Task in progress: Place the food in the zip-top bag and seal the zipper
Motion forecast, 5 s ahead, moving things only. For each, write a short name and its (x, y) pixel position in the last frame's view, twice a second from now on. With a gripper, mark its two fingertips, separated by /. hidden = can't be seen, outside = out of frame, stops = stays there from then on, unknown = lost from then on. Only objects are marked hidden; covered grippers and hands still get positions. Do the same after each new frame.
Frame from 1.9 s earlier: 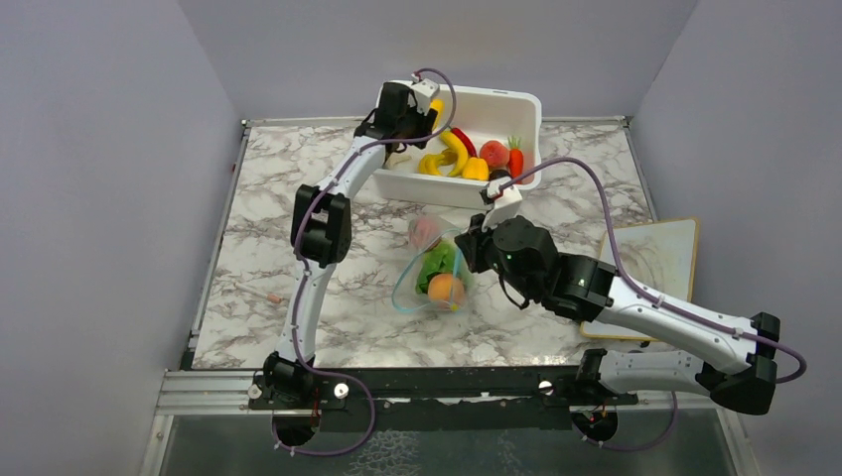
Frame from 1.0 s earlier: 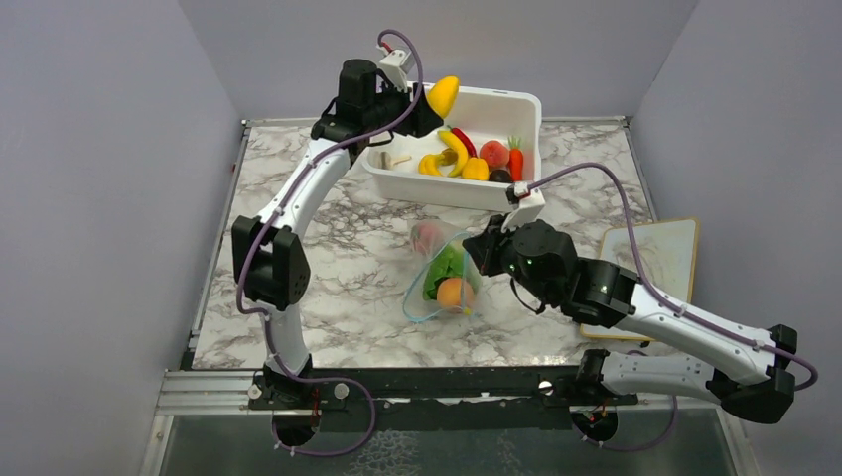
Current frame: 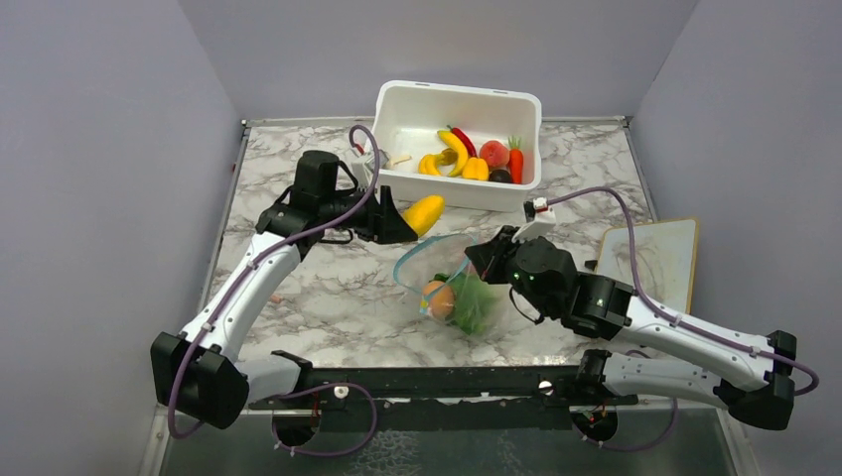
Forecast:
clear zip-top bag with blue zipper: (450, 283) (457, 277) (438, 266) (441, 271) (433, 273) (438, 275) (440, 268) (442, 271) (432, 261) (424, 254) (424, 262)
yellow mango: (421, 216) (414, 242) (424, 258) (432, 249) (435, 252) (449, 259) (455, 250) (456, 253) (443, 252) (432, 253) (436, 263)
orange peach: (438, 298) (437, 284) (430, 285) (429, 288) (419, 289) (428, 293) (439, 288) (437, 289) (420, 284) (406, 282) (403, 288)
green leafy vegetable: (468, 301) (464, 292) (454, 280) (458, 287) (447, 290) (455, 294) (456, 281) (460, 286) (434, 276) (412, 268) (412, 272)
pink-red watermelon slice: (478, 270) hidden (446, 238) (470, 235) (459, 244) (460, 249) (456, 237) (459, 239) (436, 235) (418, 234) (424, 242)
robot's left gripper: (405, 231)/(416, 234) (398, 255)/(409, 259) (405, 272)/(416, 274) (414, 261)/(426, 264) (414, 257)/(431, 261) (407, 237)/(427, 247) (387, 238)/(409, 248) (391, 265)/(406, 268) (404, 246)/(404, 246) (408, 227)/(408, 227) (405, 234)/(405, 234)
robot's right gripper: (469, 247)/(470, 248) (464, 235)/(466, 235) (452, 238)/(453, 237) (452, 242)/(454, 241) (448, 245)/(449, 245) (454, 241)/(455, 241) (466, 234)/(467, 234) (465, 234)/(466, 233) (462, 240)/(464, 240) (462, 250)/(463, 250) (451, 251)/(458, 249)

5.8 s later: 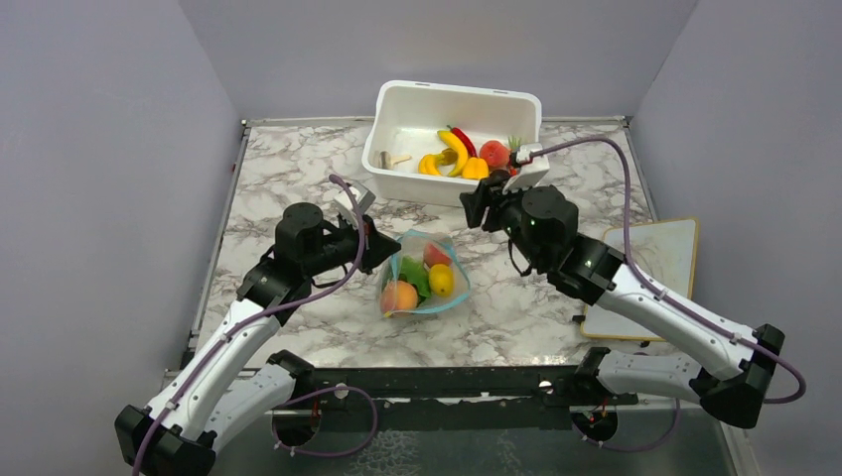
robot's right gripper: (463, 193)/(486, 189) (464, 167)/(494, 160) (460, 158)/(496, 150) (471, 153)/(506, 146) (479, 155)/(513, 148) (482, 159)/(510, 153) (487, 153)/(504, 149) (481, 149)/(512, 141) (477, 157)/(507, 148) (480, 155)/(503, 148) (481, 144)/(505, 137)

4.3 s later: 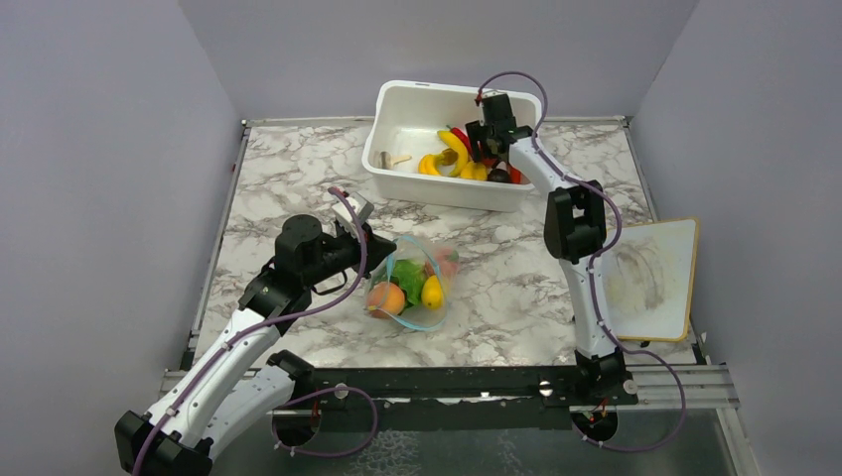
clear zip-top bag with blue zipper: (412, 283) (412, 283) (412, 282) (414, 280) (416, 275) (419, 270) (423, 266) (426, 262) (426, 262) (422, 263) (416, 266)
yellow mango: (433, 293) (433, 293) (433, 293) (435, 291) (437, 286) (440, 281) (443, 276) (446, 271) (444, 270) (437, 269) (433, 268)
red-orange peach: (489, 154) (491, 147) (496, 145) (496, 157) (474, 209) (459, 225) (443, 240) (429, 255) (435, 259) (436, 280) (429, 288)
orange peach: (385, 300) (385, 300) (386, 299) (388, 297) (391, 293) (396, 290) (401, 287) (405, 284) (405, 284) (400, 283) (394, 282)
green leafy vegetable: (405, 281) (405, 281) (406, 281) (407, 279) (411, 275) (411, 271) (412, 268) (413, 264) stops
pink-red watermelon slice: (441, 263) (441, 263) (441, 263) (441, 262) (441, 259) hidden hidden hidden (431, 240) stops
robot's left gripper: (395, 244)/(395, 244) (395, 243)/(395, 243) (396, 243)/(396, 243) (398, 241)/(398, 241) (401, 234)/(401, 234) (402, 227)/(402, 227) stops
robot's right gripper: (480, 155)/(503, 149) (480, 155)/(504, 148) (484, 134)/(510, 128) (491, 159)/(518, 154) (467, 213)/(489, 203) (450, 240)/(464, 226) (413, 270)/(433, 254) (418, 265)/(445, 246) (421, 259)/(451, 237) (417, 258)/(445, 237) (459, 271)/(472, 263)

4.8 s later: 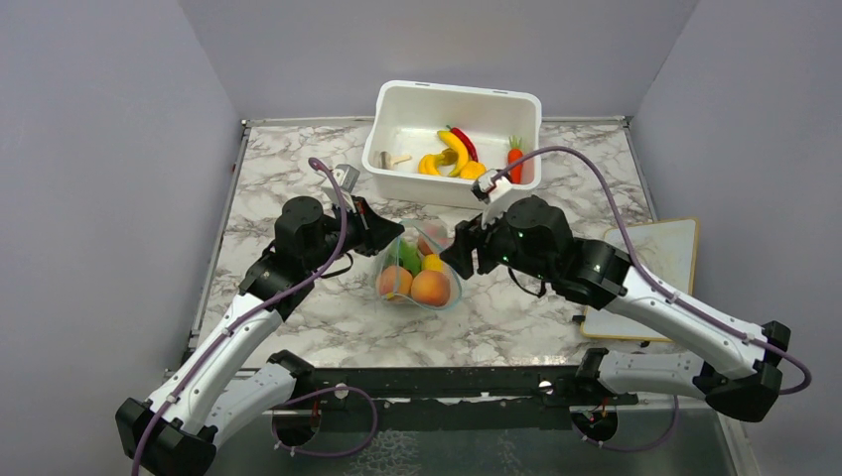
clear zip-top bag with blue zipper: (417, 266) (415, 266) (412, 266) (418, 263) (429, 260) (434, 255) (436, 257) (437, 260) (439, 265) stops
yellow mango: (433, 268) (432, 268) (432, 268) (439, 265) (447, 265) (454, 258) (456, 258) (457, 260) (458, 264) stops
red-orange peach: (430, 288) (428, 288) (426, 288) (429, 280) (438, 270) (434, 260) (435, 258) (438, 259) (441, 259) (446, 253) (451, 247)
orange peach: (395, 283) (393, 282) (391, 282) (398, 282) (413, 289) (426, 293) (429, 295) (429, 297) (425, 297) (423, 294) (420, 292)
green leafy vegetable: (409, 260) (409, 260) (408, 260) (413, 259) (420, 265) (435, 272) (439, 274) stops
pink-red watermelon slice: (430, 241) (430, 241) (430, 241) (436, 244) (444, 247) (445, 241) (445, 239) (445, 239) (447, 242) hidden hidden
robot's left gripper: (403, 226)/(403, 226) (403, 225)/(403, 225) (403, 227)/(403, 227) (403, 227)/(403, 227) (407, 228)/(407, 228) (414, 234)/(414, 234) (414, 238)/(414, 238) (423, 238)/(423, 238) (431, 238)/(431, 238) (435, 230)/(435, 230) (436, 229)/(436, 229)
robot's right gripper: (442, 253)/(462, 239) (458, 299)/(470, 294) (451, 291)/(452, 291) (449, 271)/(450, 271) (458, 251)/(459, 251) (453, 234)/(454, 234) (458, 223)/(460, 223) (466, 227)/(468, 227) (462, 259)/(464, 259) (463, 263)/(480, 243) (430, 299)/(435, 273)

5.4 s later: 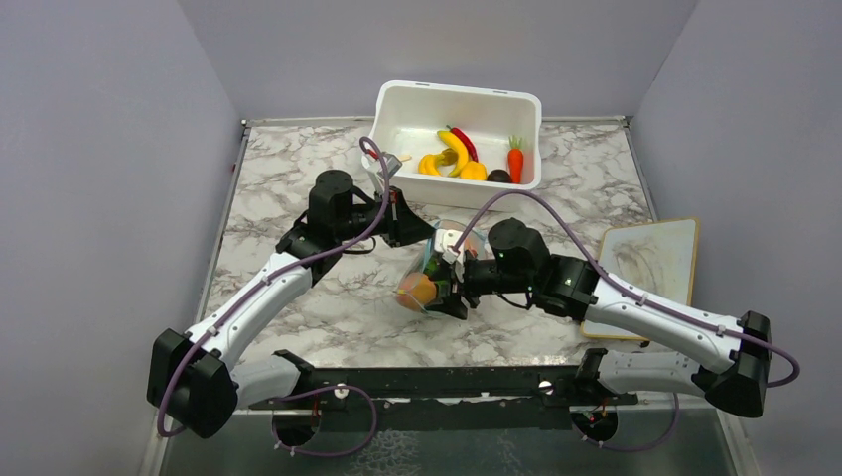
clear zip-top bag with blue zipper: (442, 268) (441, 267) (458, 262) (467, 264) (471, 269) (472, 272) (471, 274) (471, 276) stops
red-orange peach: (460, 247) (460, 249) (474, 251) (482, 255) (481, 259) (478, 261) (480, 262) stops
orange peach: (416, 291) (414, 288) (425, 278) (433, 274) (437, 275) (438, 278) (438, 283) stops
green leafy vegetable: (439, 272) (441, 275) (448, 269) (455, 267) (458, 270) (457, 273) (456, 275) (455, 279) (456, 285) stops
robot's left gripper: (437, 230)/(437, 230) (439, 227)/(439, 227) (438, 227)/(440, 228) (416, 222)/(424, 235) (411, 263)/(414, 287) (418, 268)/(420, 290) (425, 274)/(426, 291) (425, 286)/(425, 286) stops
robot's right gripper: (425, 306)/(428, 280) (413, 313)/(417, 285) (423, 286)/(424, 284) (433, 276)/(434, 275) (445, 281)/(446, 279) (441, 286)/(441, 285) (439, 289)/(440, 288) (438, 295)/(443, 284) (426, 294)/(430, 276) (421, 285)/(422, 279) (422, 283)/(422, 281)

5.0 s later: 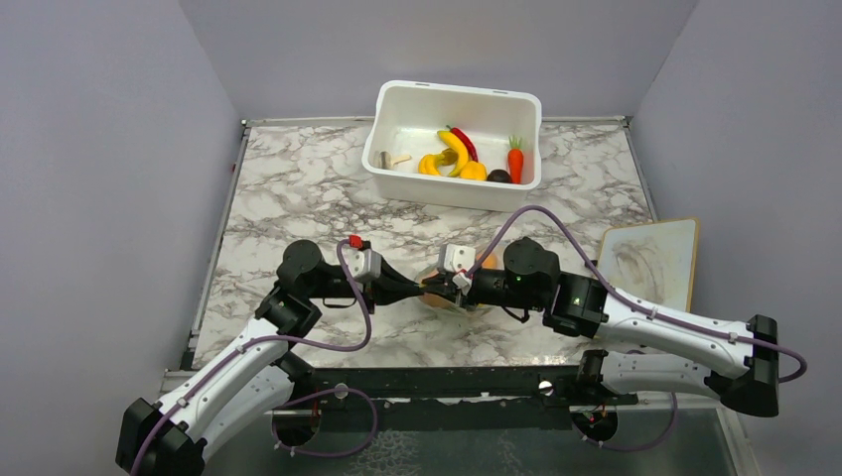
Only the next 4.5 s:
clear zip-top bag with blue zipper: (468, 280) (467, 289) (461, 305) (460, 308) (462, 311) (463, 314) (461, 314) (454, 307) (441, 290) (431, 277)
yellow mango: hidden (479, 301) (480, 323) (479, 326) (477, 330) (476, 335) (466, 339) (457, 334) (446, 317) (432, 302)
red-orange peach: (483, 267) (482, 273) (482, 292) (482, 295) (482, 297) (482, 300) (480, 303) (475, 302) (465, 291) (454, 276)
orange peach: (438, 289) (438, 293) (441, 298) (439, 298) (439, 301) (437, 304) (431, 300) (424, 288) (414, 266) (401, 250)
green leafy vegetable: (457, 292) (460, 302) (455, 316) (451, 317) (451, 320) (450, 325) (443, 323) (436, 313) (429, 293) (417, 278)
pink-red watermelon slice: hidden hidden hidden hidden hidden hidden hidden (478, 326) (469, 319) (459, 310)
robot's left gripper: (425, 289)/(425, 289) (425, 290)/(425, 290) (424, 289)/(424, 289) (424, 289)/(424, 289) (423, 289)/(423, 289) (424, 281)/(424, 297) (426, 289)/(426, 292) (419, 270)/(419, 270) (399, 241)/(399, 241) (378, 225)/(378, 225)
robot's right gripper: (422, 283)/(422, 281) (431, 286)/(431, 284) (452, 287)/(452, 284) (447, 297)/(449, 287) (446, 295)/(447, 289) (442, 300)/(443, 297) (435, 300)/(435, 297) (440, 287)/(441, 285) (473, 286)/(473, 283) (482, 281)/(483, 279)

